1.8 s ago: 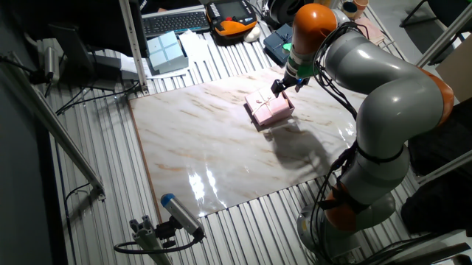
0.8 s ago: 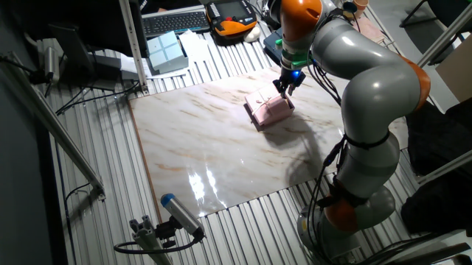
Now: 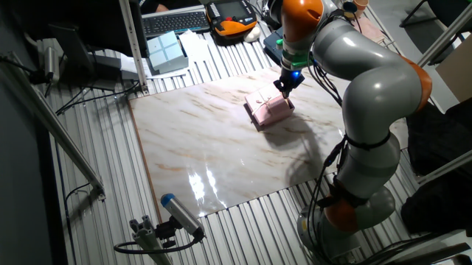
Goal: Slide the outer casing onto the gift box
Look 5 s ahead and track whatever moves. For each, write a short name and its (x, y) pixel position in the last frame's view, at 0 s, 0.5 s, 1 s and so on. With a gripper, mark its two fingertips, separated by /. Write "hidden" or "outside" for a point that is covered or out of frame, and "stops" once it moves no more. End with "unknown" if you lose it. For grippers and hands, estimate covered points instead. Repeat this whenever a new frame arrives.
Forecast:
gripper: (285, 95)/(285, 95) (285, 95)/(285, 95) (285, 95)/(285, 95) (284, 95)/(284, 95) (284, 95)/(284, 95) (284, 95)/(284, 95) (284, 95)/(284, 95) (276, 100)/(276, 100) (264, 105)/(264, 105) stops

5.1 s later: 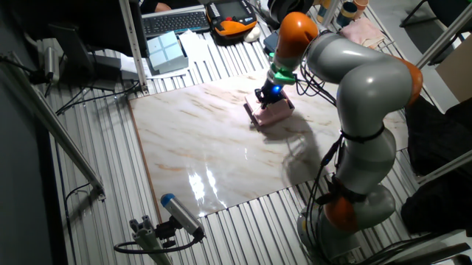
gripper: (262, 107)/(262, 107) (262, 107)/(262, 107) (253, 111)/(253, 111) (251, 113)/(251, 113) (249, 116)/(249, 116) (249, 114)/(249, 114) (252, 110)/(252, 110) (254, 108)/(254, 108) stops

